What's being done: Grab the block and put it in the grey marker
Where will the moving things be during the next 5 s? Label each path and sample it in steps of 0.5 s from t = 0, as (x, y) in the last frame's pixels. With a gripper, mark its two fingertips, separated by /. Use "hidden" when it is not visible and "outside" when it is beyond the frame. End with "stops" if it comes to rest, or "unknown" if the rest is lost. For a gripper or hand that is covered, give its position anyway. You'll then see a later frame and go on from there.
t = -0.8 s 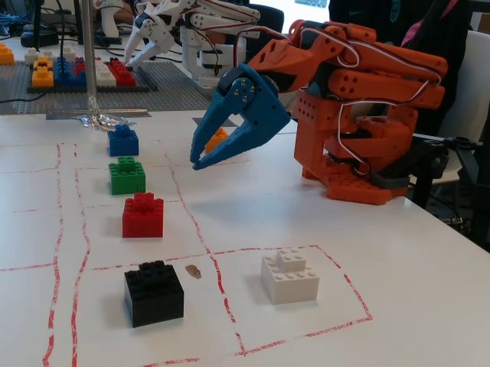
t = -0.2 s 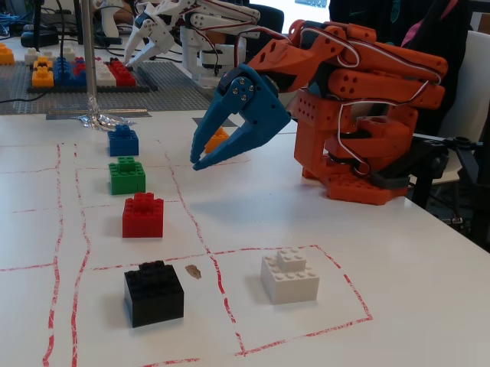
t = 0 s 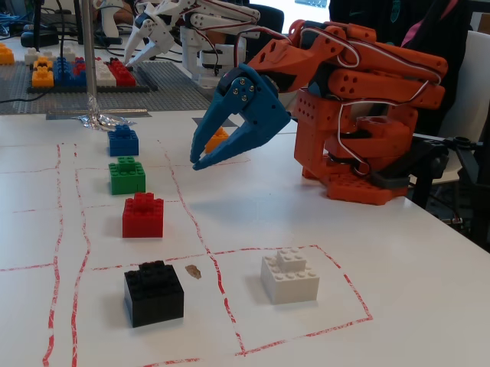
green block: (127, 177) (127, 177) (127, 177) (127, 177) (127, 177) (127, 177) (132, 165) (158, 132) (200, 103) (209, 97) (210, 100)
gripper: (202, 170)/(202, 169) (225, 177)/(225, 177) (204, 150)/(204, 150) (180, 147)/(167, 130) (168, 161)/(159, 141) (166, 184)/(159, 164) (158, 190)/(154, 178) (175, 141)/(167, 131) (216, 114)/(213, 107) (221, 103)/(220, 96) (219, 106)/(216, 98)

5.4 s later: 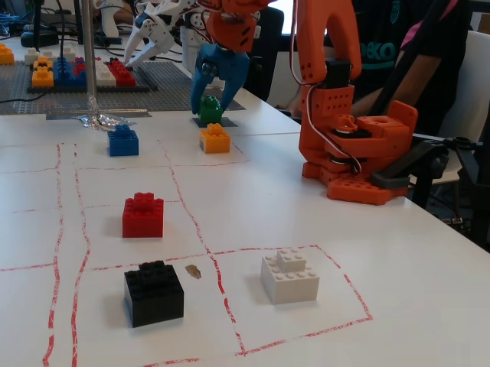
gripper: (221, 121)/(218, 113) (223, 124)/(216, 114) (253, 119)/(240, 120) (231, 100)/(224, 97) (203, 120)/(202, 119) (195, 131)/(195, 131) (215, 162)/(215, 162) (218, 177)/(218, 177) (209, 174)/(209, 174) (204, 171)/(204, 171) (204, 171)/(204, 171)

